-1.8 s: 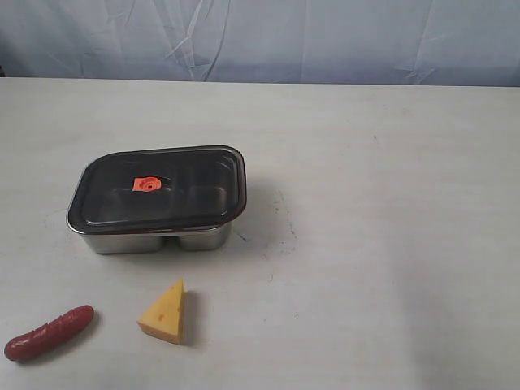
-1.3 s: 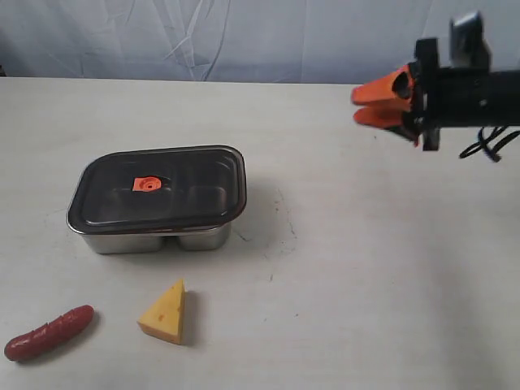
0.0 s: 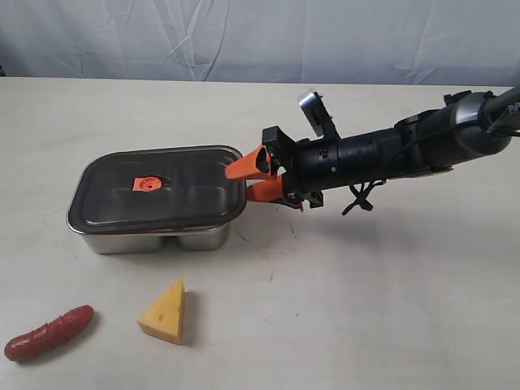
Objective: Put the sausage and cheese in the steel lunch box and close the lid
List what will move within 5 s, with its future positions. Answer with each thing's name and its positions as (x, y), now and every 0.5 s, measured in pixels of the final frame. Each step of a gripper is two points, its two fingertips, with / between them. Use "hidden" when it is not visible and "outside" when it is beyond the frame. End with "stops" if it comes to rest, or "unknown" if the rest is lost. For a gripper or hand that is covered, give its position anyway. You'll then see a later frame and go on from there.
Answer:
dark transparent lid with orange valve: (159, 189) (154, 188) (150, 186) (179, 129) (243, 62) (353, 89) (329, 184) (300, 222) (308, 237) (309, 243) (310, 245)
robot's right gripper: (226, 174)/(247, 194) (221, 182)/(239, 197) (227, 187)/(231, 190) (223, 174)/(226, 177) (324, 54)/(328, 56) (429, 71)/(433, 64) (353, 190)/(353, 184) (334, 280)/(334, 278) (322, 313)/(325, 273) (308, 322)/(318, 282) (293, 230)/(295, 226)

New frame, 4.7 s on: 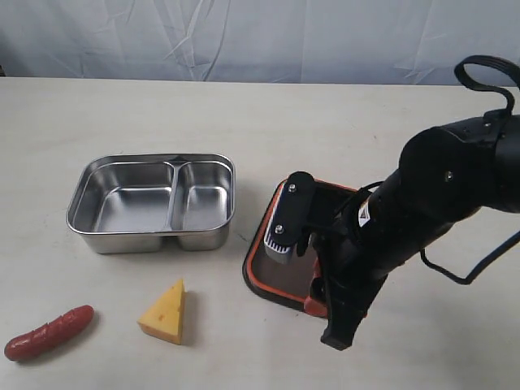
red sausage: (50, 334) (50, 334) (50, 334) (50, 334) (50, 334) (50, 334) (50, 334) (50, 334) (59, 332) (116, 155) (128, 158)
robot's left gripper: outside outside outside outside (5, 150)/(5, 150) (25, 245)/(51, 260) (48, 295)/(67, 327) (47, 320)/(66, 352) (57, 339)/(69, 356) (113, 154)/(132, 167) (122, 152)/(142, 166)
robot's right gripper: (310, 312)/(320, 272) (292, 186)/(292, 186) (329, 249)/(329, 249) (344, 275)/(345, 275) (340, 251)/(340, 250) (341, 250)/(341, 250) (343, 255)/(343, 255) (344, 261)/(345, 261) stops

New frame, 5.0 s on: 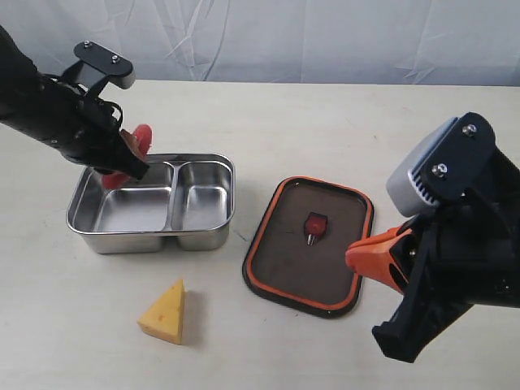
red sausage: (128, 158) (139, 205) hidden hidden hidden hidden hidden (119, 211) stops
yellow cheese wedge: (165, 315) (165, 315) (165, 315) (165, 315) (165, 315) (165, 315) (180, 248) (194, 181) (201, 168) (203, 200) (203, 200)
robot's left gripper: (122, 152)/(142, 166) (127, 176)/(147, 188) (153, 250)/(153, 251) (154, 279)/(174, 302) (151, 258)/(186, 283) (155, 292)/(191, 310) (155, 322)/(177, 336) (203, 164)/(223, 182) (202, 149)/(222, 165) (201, 153)/(225, 173) (183, 180)/(183, 180)
robot's right gripper: (347, 261)/(347, 261) (348, 266)/(349, 266) (350, 274)/(351, 273) (351, 277)/(352, 277) (351, 277)/(352, 277) (351, 277)/(352, 277) (351, 277)/(352, 277) (351, 277)/(352, 277) (351, 277)/(352, 277) (355, 276)/(355, 275) (459, 196)/(482, 189)

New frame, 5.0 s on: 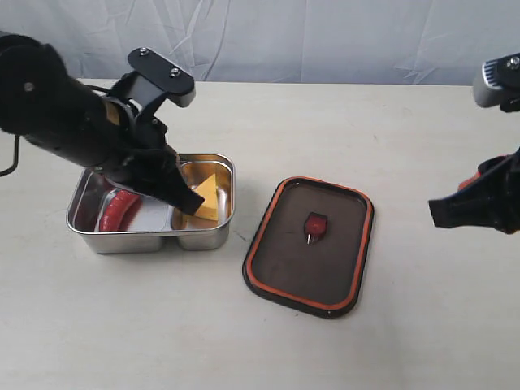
dark transparent lid with orange valve: (310, 245) (310, 245) (310, 245) (310, 245) (310, 245) (314, 239) (327, 221) (331, 203) (298, 191) (271, 197) (250, 197)
robot's left gripper: (183, 180)/(183, 180) (141, 206)/(141, 207) (121, 217)/(122, 217) (121, 217)/(122, 217) (121, 217)/(122, 217) (123, 217)/(124, 218) (131, 203)/(163, 221) (135, 172)/(172, 188) (162, 175)/(198, 185) (162, 171)/(199, 181) (161, 161)/(198, 170)
robot's right gripper: (459, 196)/(482, 189) (434, 128)/(480, 114) (385, 171)/(417, 160) (360, 197)/(389, 188) (353, 206)/(380, 197) (369, 207)/(378, 203) (389, 170)/(391, 169) (388, 144)/(391, 143) (341, 113)/(343, 111) (310, 116)/(312, 114) (289, 114)/(291, 113)

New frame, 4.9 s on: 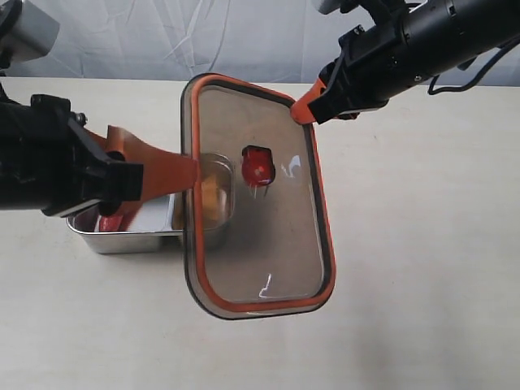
dark transparent lid with orange valve: (254, 197) (231, 197) (208, 189) (191, 171) (177, 156) (151, 137) (148, 148) (152, 166) (154, 179) (154, 187) (154, 191)
robot's left gripper: (161, 162)/(198, 171) (161, 160)/(198, 169) (165, 158)/(192, 165) (166, 144)/(177, 147) (157, 137)/(168, 141) (113, 104)/(117, 119) (128, 131)/(128, 144) (146, 159)/(145, 171) (163, 194)/(162, 209) (167, 206)/(168, 226) (167, 213)/(172, 242)
robot's right gripper: (297, 114)/(299, 112) (270, 114)/(272, 113) (265, 97)/(266, 95) (264, 91)/(266, 89) (265, 97)/(288, 77) (325, 38)/(355, 19) (324, 47)/(353, 29) (324, 50)/(353, 31) (326, 54)/(355, 34) stops

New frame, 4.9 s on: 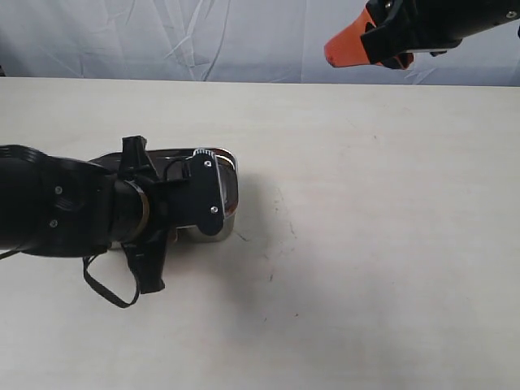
robot's left gripper: (167, 212)/(170, 235) (161, 218)/(171, 260) (157, 214)/(167, 257) (155, 210)/(167, 253) (152, 189)/(164, 233) (90, 172)/(92, 174) (53, 275)/(53, 275) (102, 285)/(102, 286) (128, 275)/(128, 275) (123, 252)/(124, 253) (130, 239)/(131, 239)
robot's right gripper: (326, 56)/(355, 36) (326, 57)/(354, 38) (326, 60)/(354, 41) (326, 60)/(354, 41) (324, 59)/(352, 40) (327, 56)/(348, 43) (329, 79)/(329, 79) (325, 93)/(326, 93) stops

